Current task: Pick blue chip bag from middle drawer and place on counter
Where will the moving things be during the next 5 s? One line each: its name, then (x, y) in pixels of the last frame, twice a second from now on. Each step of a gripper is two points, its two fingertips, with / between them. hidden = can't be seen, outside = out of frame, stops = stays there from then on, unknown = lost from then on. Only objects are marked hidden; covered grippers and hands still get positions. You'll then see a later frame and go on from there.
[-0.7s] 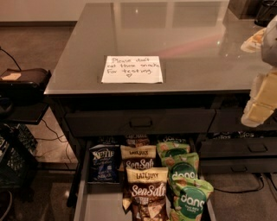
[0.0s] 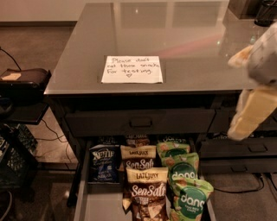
robot gripper: (229, 63)/(232, 137) (208, 82)/(209, 154) (186, 101)/(186, 172) (167, 115)/(167, 183) (149, 122)/(149, 184) (127, 128)/(127, 185) (119, 131)/(118, 186) (116, 134)/(115, 188) (106, 141)/(107, 190) (100, 146)/(101, 191) (104, 146)/(104, 190)

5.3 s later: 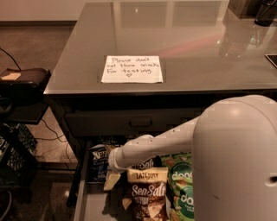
blue chip bag: (104, 164) (104, 164) (104, 164) (104, 166) (103, 168) (103, 169) (104, 169) (104, 168) (103, 164) (102, 163) (101, 157)
robot gripper: (106, 147)/(106, 189) (106, 147)/(106, 188) (106, 147)/(106, 187) (105, 150)/(106, 185) (104, 154)/(105, 183) (104, 155)/(105, 181) (105, 155)/(105, 180) (105, 154)/(105, 179) (105, 151)/(104, 176) (105, 149)/(104, 175) (105, 142)/(103, 170)

